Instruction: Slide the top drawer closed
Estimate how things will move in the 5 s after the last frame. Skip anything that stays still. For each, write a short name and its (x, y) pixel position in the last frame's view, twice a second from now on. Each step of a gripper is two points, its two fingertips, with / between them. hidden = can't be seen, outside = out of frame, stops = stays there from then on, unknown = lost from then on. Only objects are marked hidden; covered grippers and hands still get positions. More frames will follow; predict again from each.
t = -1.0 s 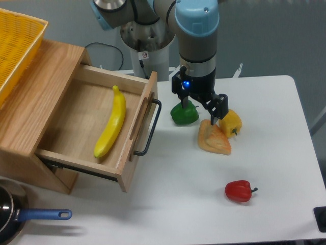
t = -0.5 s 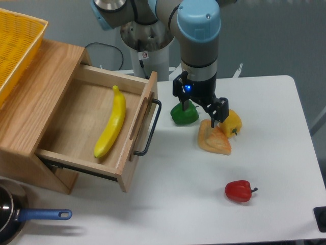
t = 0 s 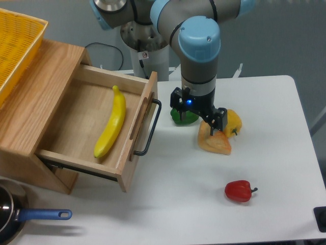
wooden top drawer with black handle: (100, 125) (100, 125) (100, 125) (100, 125) (98, 125) (93, 124) (83, 121) (75, 119) (68, 117) (62, 115) (55, 114)
yellow banana: (113, 123) (113, 123) (113, 123) (113, 123) (111, 122) (106, 121) (96, 119) (89, 117) (81, 115) (76, 113) (69, 112)
gripper: (212, 132)/(184, 119) (207, 135)/(178, 125) (196, 133)/(167, 123) (191, 131)/(162, 120) (190, 131)/(160, 121) (183, 132)/(153, 122) (171, 134)/(142, 123) (164, 134)/(135, 123) (153, 134)/(125, 122) (148, 134)/(120, 122) (141, 133)/(112, 121)

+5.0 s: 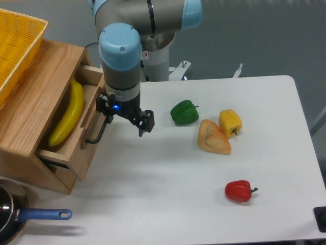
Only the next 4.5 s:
wooden top drawer with black handle: (55, 114) (46, 111) (37, 109) (31, 108) (30, 107) stops
yellow banana: (69, 112) (60, 109) (51, 107) hidden hidden hidden hidden hidden hidden hidden
gripper: (141, 133)/(112, 121) (131, 133)/(103, 121) (120, 132)/(92, 119) (112, 131)/(85, 118) (111, 132)/(84, 118) (110, 131)/(83, 117) (126, 134)/(99, 121) (161, 140)/(138, 120) (208, 134)/(191, 111) (244, 123)/(229, 99)

